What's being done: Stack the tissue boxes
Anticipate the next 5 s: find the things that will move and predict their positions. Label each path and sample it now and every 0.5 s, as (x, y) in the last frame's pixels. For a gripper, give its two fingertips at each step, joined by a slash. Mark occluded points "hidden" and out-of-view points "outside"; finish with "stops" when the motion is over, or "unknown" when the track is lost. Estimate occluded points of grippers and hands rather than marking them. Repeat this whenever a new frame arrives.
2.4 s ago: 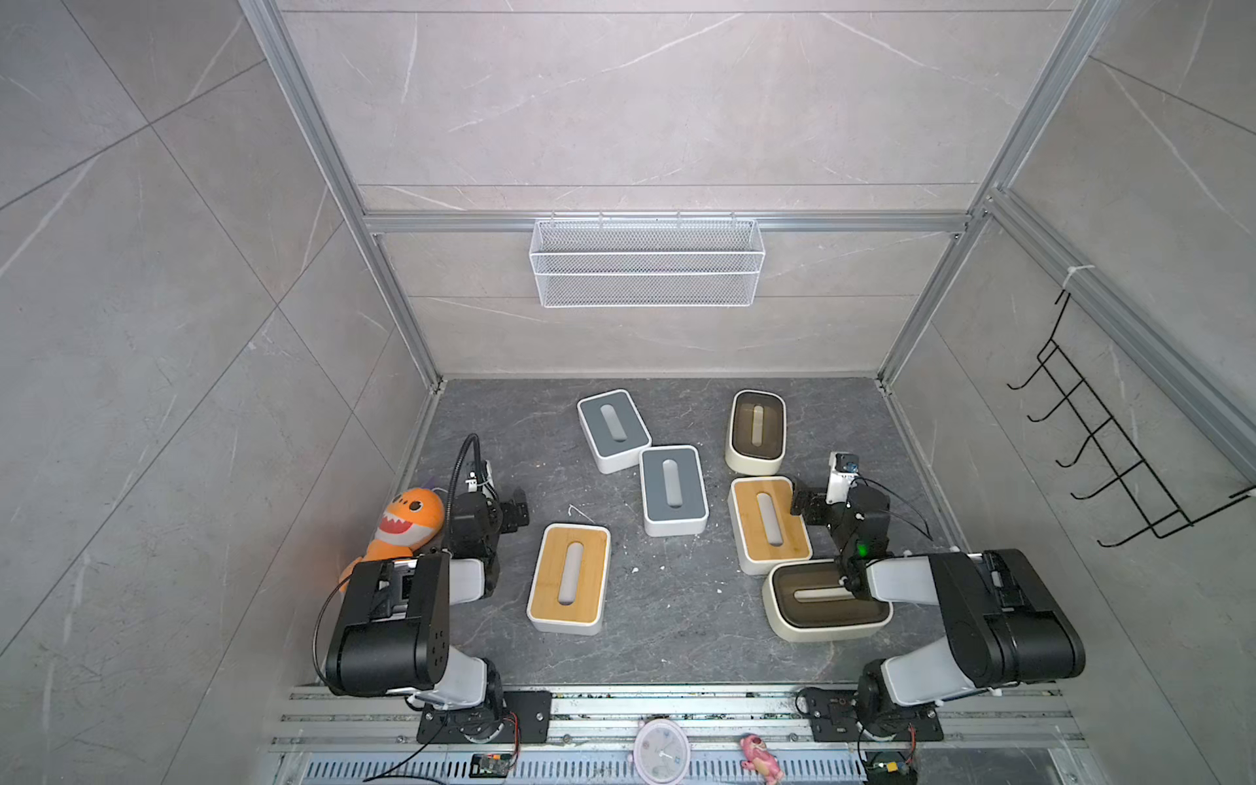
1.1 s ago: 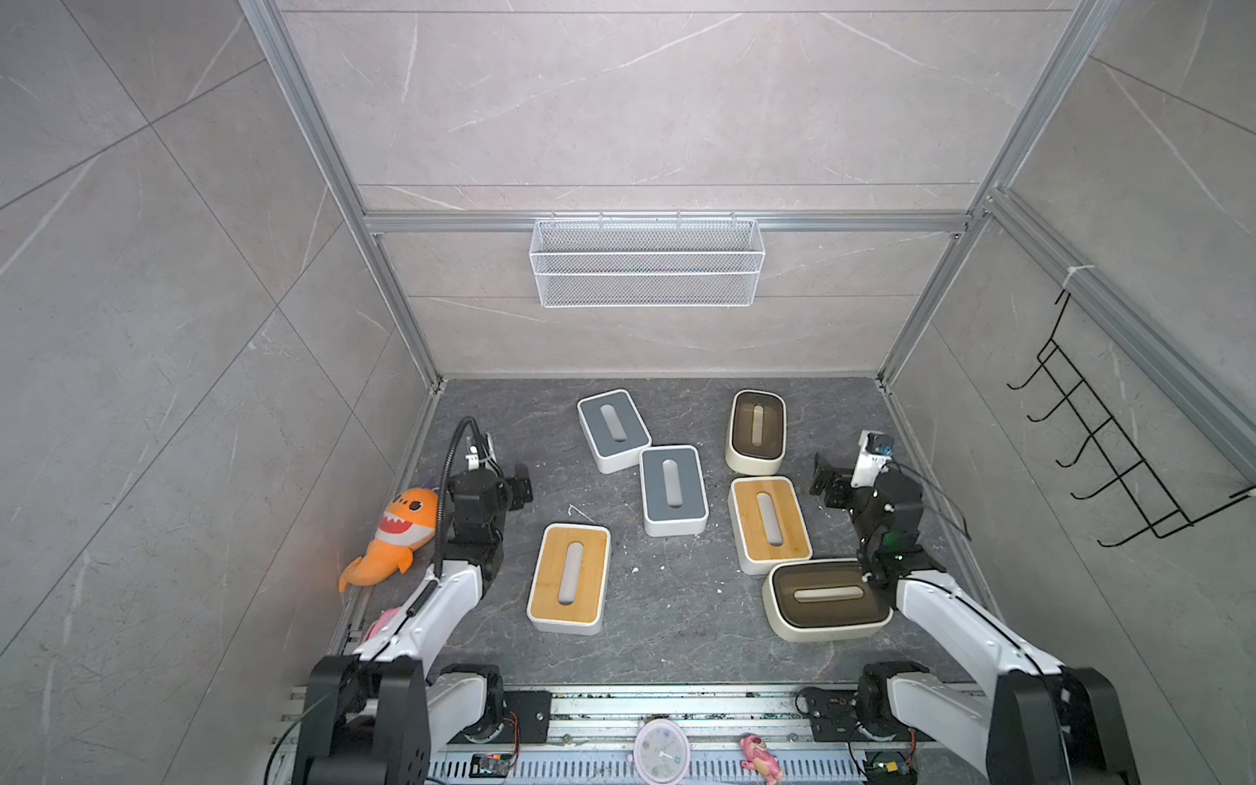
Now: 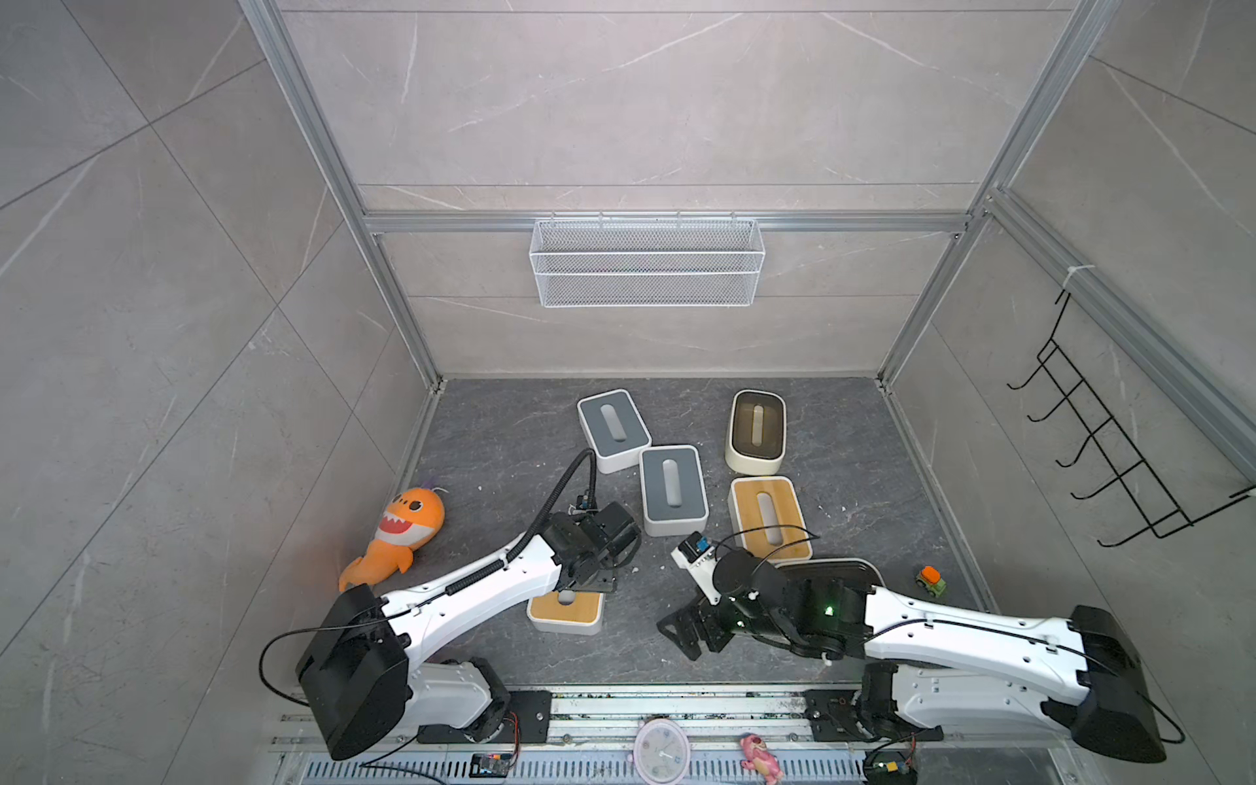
white tissue box with wooden lid: (569, 577) (569, 577) (571, 578) (572, 579) (572, 576) (580, 571) (593, 564) (610, 563) (627, 580) (641, 583) (656, 587)
robot's left gripper: (561, 572)/(602, 573) (573, 573)/(610, 573) (575, 577)/(608, 577) (583, 576)/(609, 576) (579, 572)/(606, 573) (586, 567)/(612, 575) (595, 556)/(617, 571) (609, 563)/(623, 588) (631, 590)/(636, 619) (654, 589)/(654, 617) (658, 593)/(658, 621)
robot's right gripper: (660, 625)/(697, 590) (643, 595)/(682, 570) (649, 571)/(685, 554) (659, 564)/(695, 551) (665, 564)/(700, 551) (690, 571)/(723, 559) (712, 577)/(745, 567) (726, 584)/(758, 574) (730, 593)/(761, 582) (739, 599)/(769, 586) (746, 600)/(777, 587)

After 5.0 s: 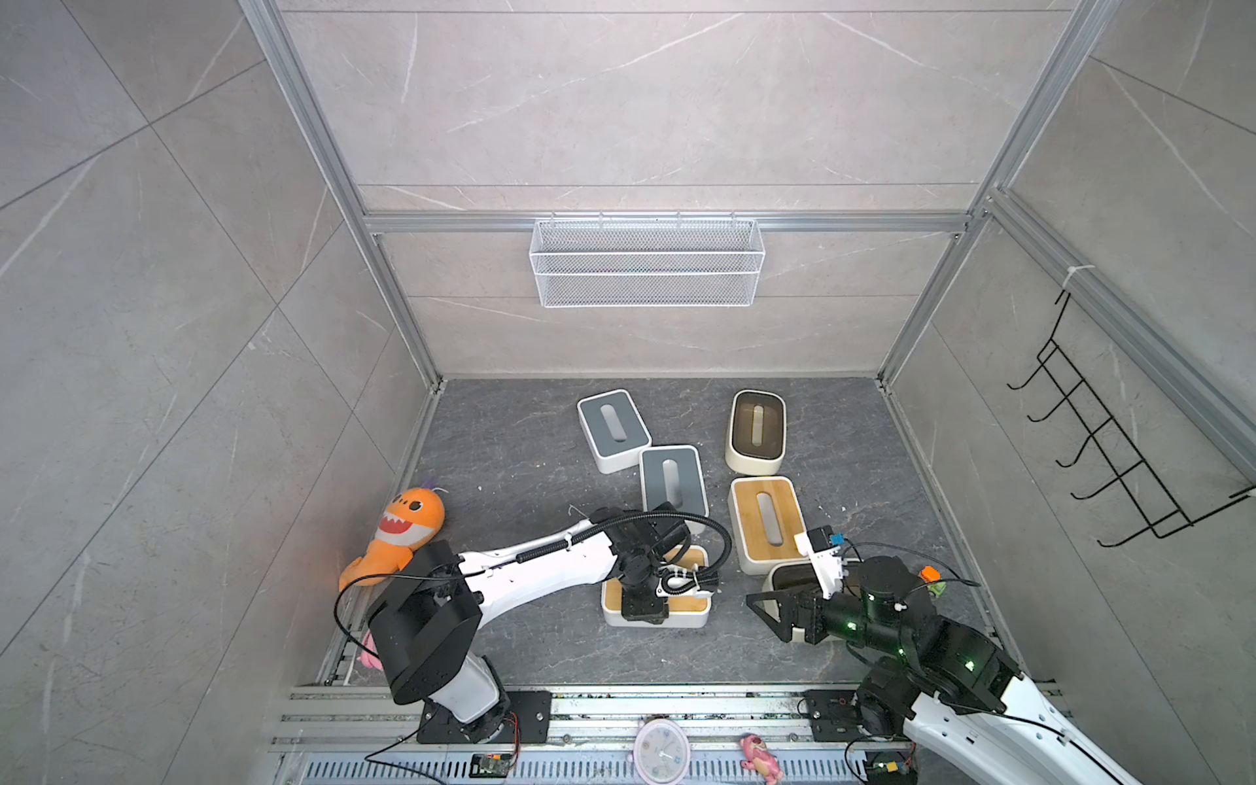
robot's left gripper: (658, 593)/(658, 621) (662, 588)/(663, 616) (665, 585)/(666, 612) (665, 577)/(667, 603) (666, 577)/(668, 604) (667, 577)/(669, 604) (667, 578)/(668, 605) (668, 576)/(670, 605) (670, 572)/(672, 602) (665, 532)/(672, 593) (608, 485)/(645, 533)
robot's right gripper: (746, 600)/(777, 587) (746, 602)/(777, 590) (745, 602)/(777, 590) (745, 602)/(777, 590) (746, 601)/(777, 589) (746, 600)/(778, 588) (746, 599)/(779, 588) (746, 599)/(779, 587) (744, 599)/(778, 588) (734, 572)/(776, 564) (724, 525)/(768, 520)

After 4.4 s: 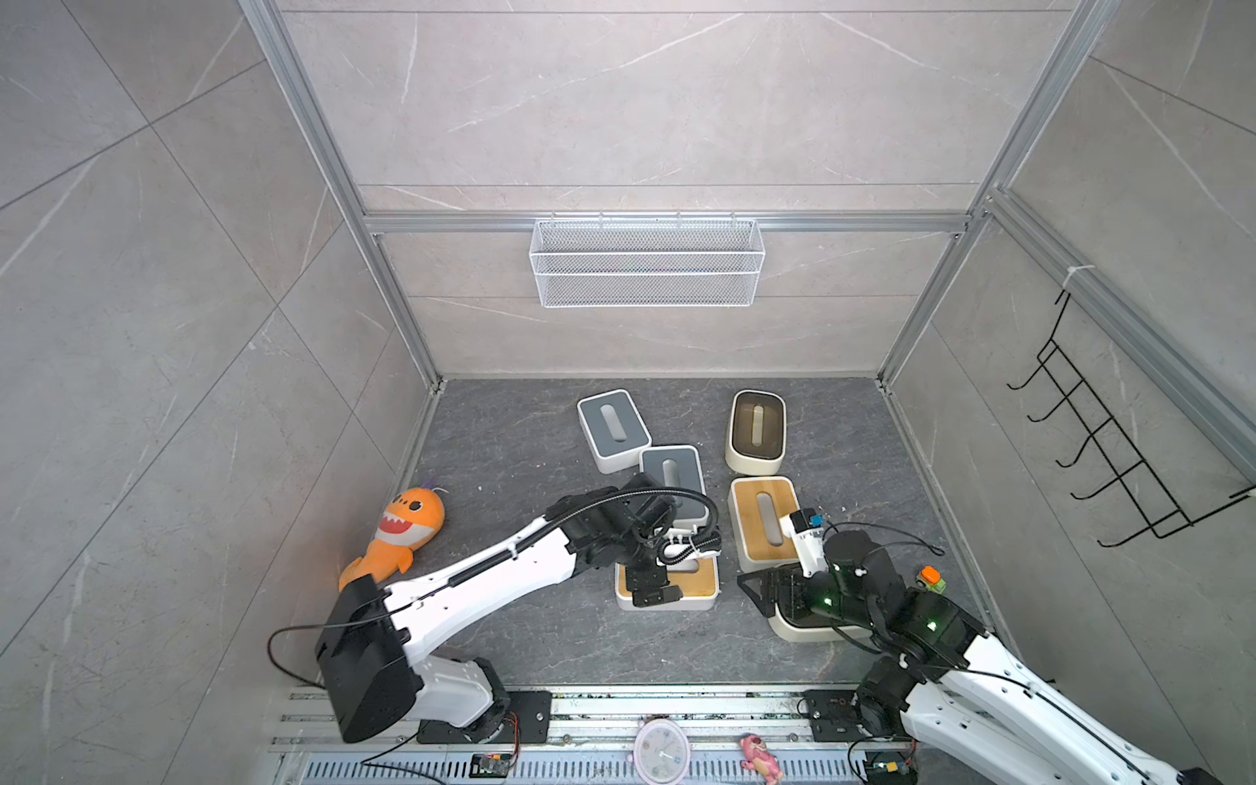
white tissue box with wooden lid: (769, 524) (769, 524) (769, 524) (769, 524) (769, 524) (770, 523) (770, 519) (746, 514) (705, 524) (682, 536) (667, 546)
robot's left gripper: (672, 538)/(678, 595) (617, 497)/(647, 551) (609, 502)/(647, 544) (603, 491)/(644, 528) (594, 485)/(637, 519) (594, 485)/(637, 518) (591, 485)/(635, 516) (599, 512)/(639, 538) (569, 537)/(607, 526) (555, 551)/(591, 522) (552, 570)/(589, 540)
robot's right gripper: (738, 581)/(777, 572) (727, 532)/(772, 526) (725, 526)/(766, 519) (737, 520)/(774, 517) (731, 526)/(766, 522) (737, 526)/(761, 523) (745, 520)/(769, 515) (727, 528)/(747, 515) (702, 552)/(715, 530) (684, 584)/(690, 555) (671, 581)/(669, 552)

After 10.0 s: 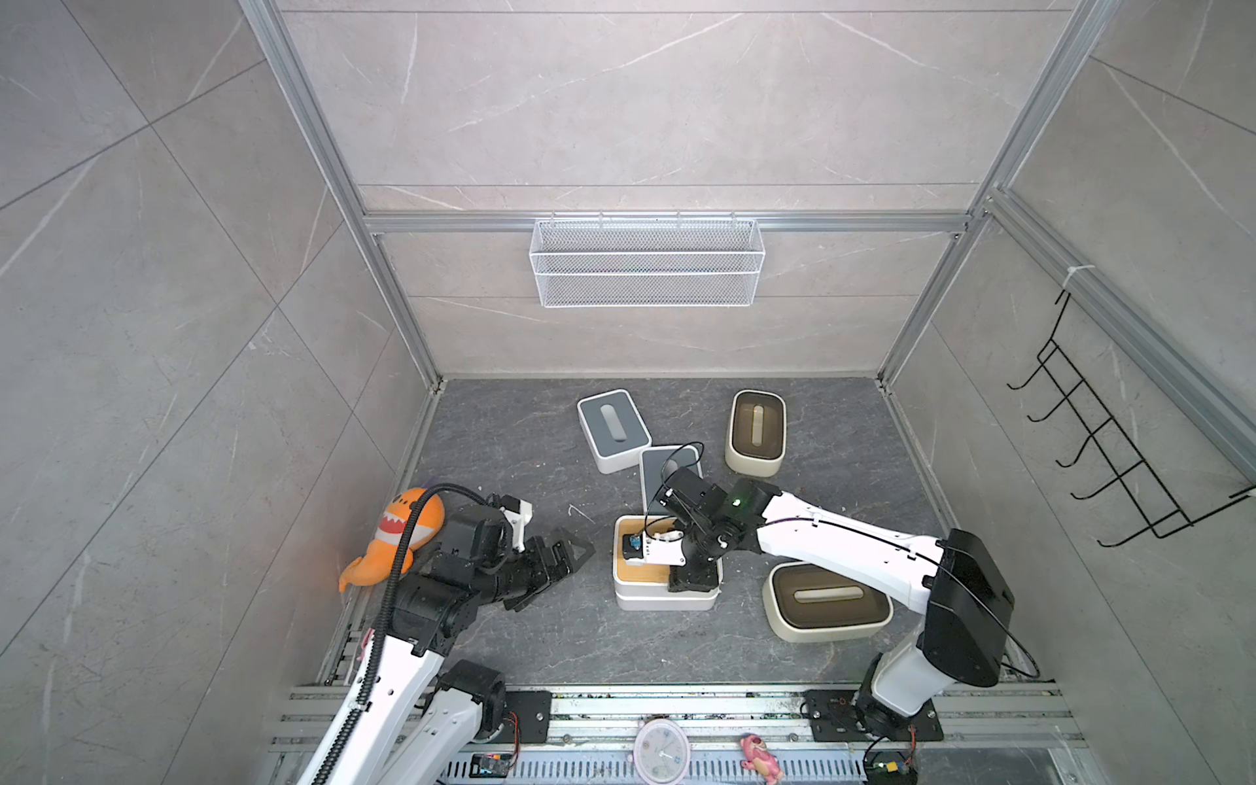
white tissue box with grey lid: (673, 489) (673, 489) (673, 489) (673, 489) (673, 489) (673, 489) (673, 489) (673, 489) (674, 489) (683, 487) (704, 480)
robot's left gripper: (555, 577)/(593, 550) (557, 576)/(594, 550) (573, 561)/(607, 535) (604, 555)/(639, 534) (611, 555)/(647, 536) (612, 554)/(648, 535) (613, 555)/(649, 535) (592, 557)/(634, 540) (585, 553)/(629, 540) stops
robot's right gripper: (672, 591)/(670, 560) (673, 596)/(671, 557) (677, 572)/(684, 524) (709, 510)/(754, 488) (706, 502)/(752, 489) (694, 494)/(737, 485) (680, 480)/(718, 474) (674, 477)/(705, 472) (679, 476)/(700, 472) (690, 474)/(710, 471) (708, 468)/(729, 465)

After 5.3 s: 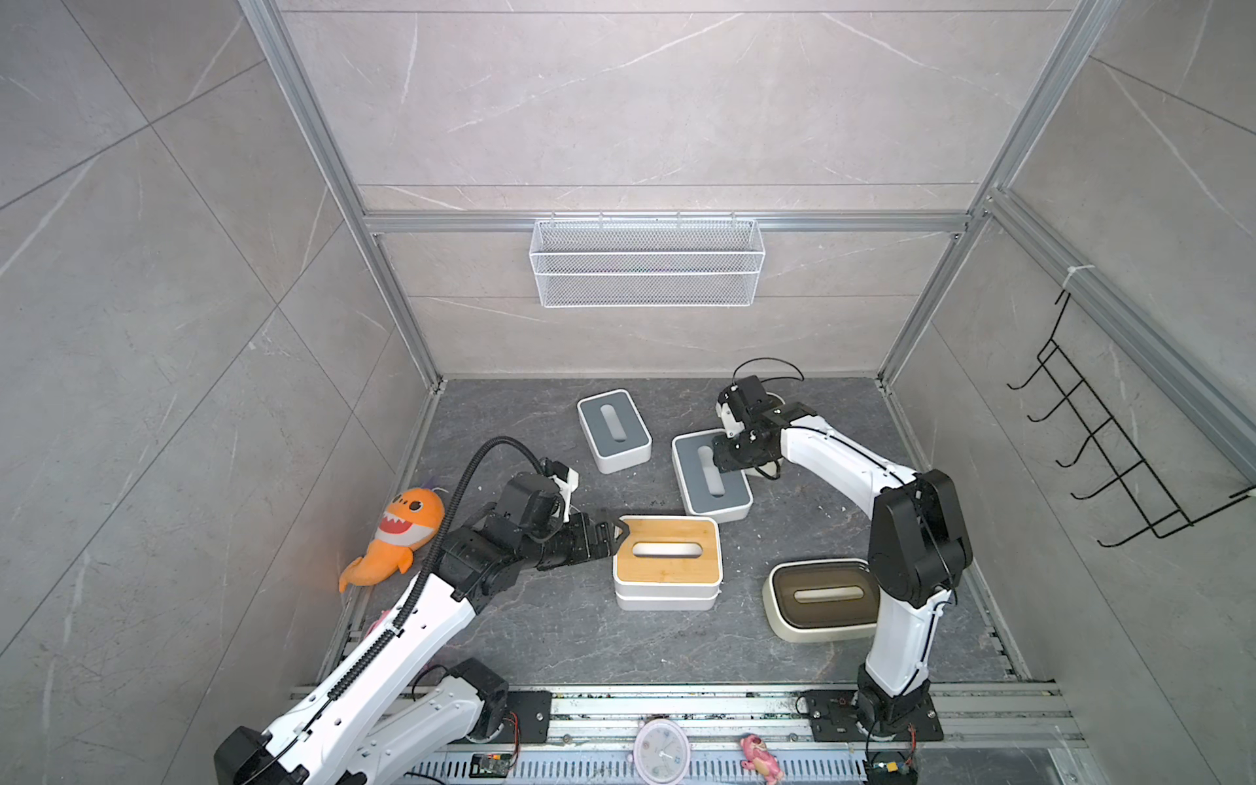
white tissue box with grey lid: (710, 475) (712, 449) (703, 440) (691, 467) (679, 502) (679, 520) (678, 531) (675, 535) stops
robot's right gripper: (716, 461)/(737, 457) (717, 433)/(737, 427) (706, 421)/(724, 411) (693, 450)/(706, 437) (678, 481)/(686, 463) (673, 503)/(678, 481) (674, 520)/(676, 496) (670, 523)/(669, 498) stops

